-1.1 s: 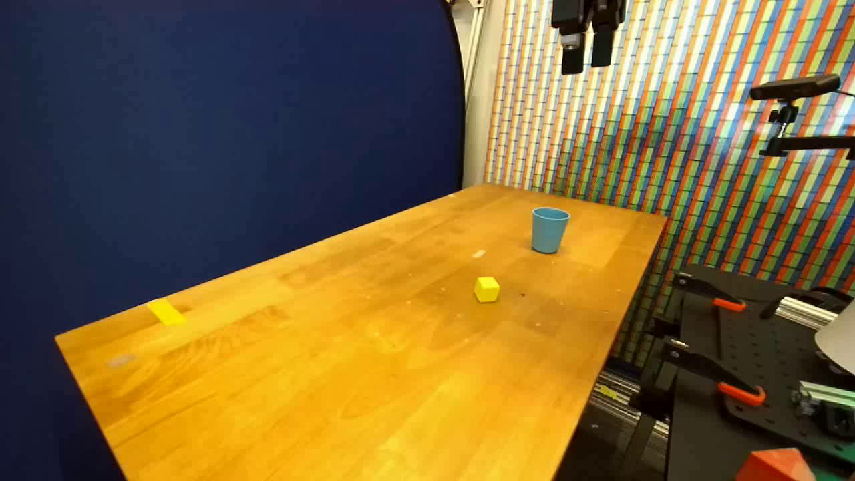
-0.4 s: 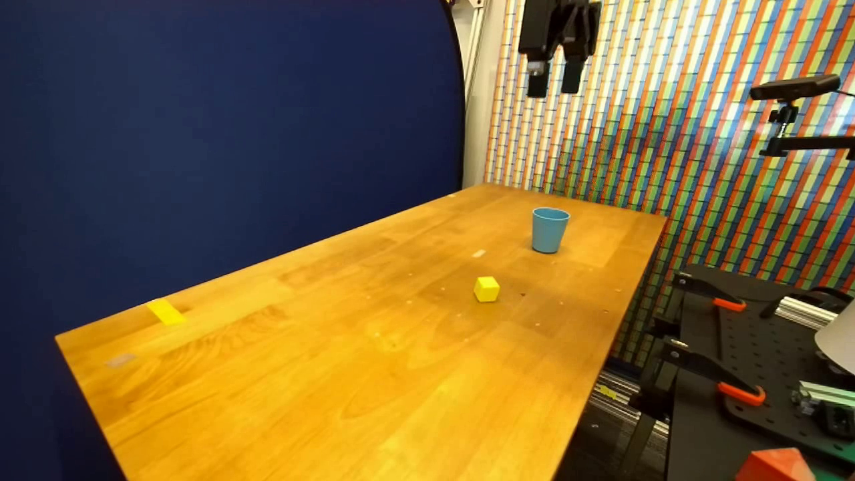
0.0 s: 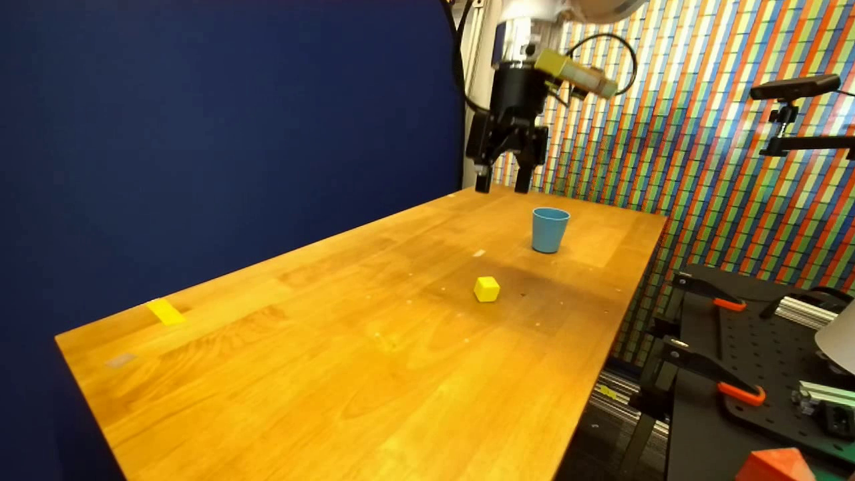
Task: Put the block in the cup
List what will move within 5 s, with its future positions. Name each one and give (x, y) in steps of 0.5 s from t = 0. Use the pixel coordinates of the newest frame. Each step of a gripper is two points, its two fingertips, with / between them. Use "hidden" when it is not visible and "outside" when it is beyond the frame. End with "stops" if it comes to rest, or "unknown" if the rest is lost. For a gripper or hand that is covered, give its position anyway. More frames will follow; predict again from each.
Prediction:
yellow block: (486, 289) (486, 289) (486, 289) (486, 289) (484, 285) (491, 248) (517, 206) (539, 199) hidden hidden hidden
gripper: (519, 193)/(484, 193) (496, 276)/(459, 278) (492, 299)/(453, 303) (503, 306)/(463, 310) (491, 296)/(474, 300) (499, 264)/(482, 267) (525, 214)/(508, 213) (548, 211)/(532, 209) (557, 213)/(542, 211) (562, 208)/(537, 202) (567, 205)/(521, 201)

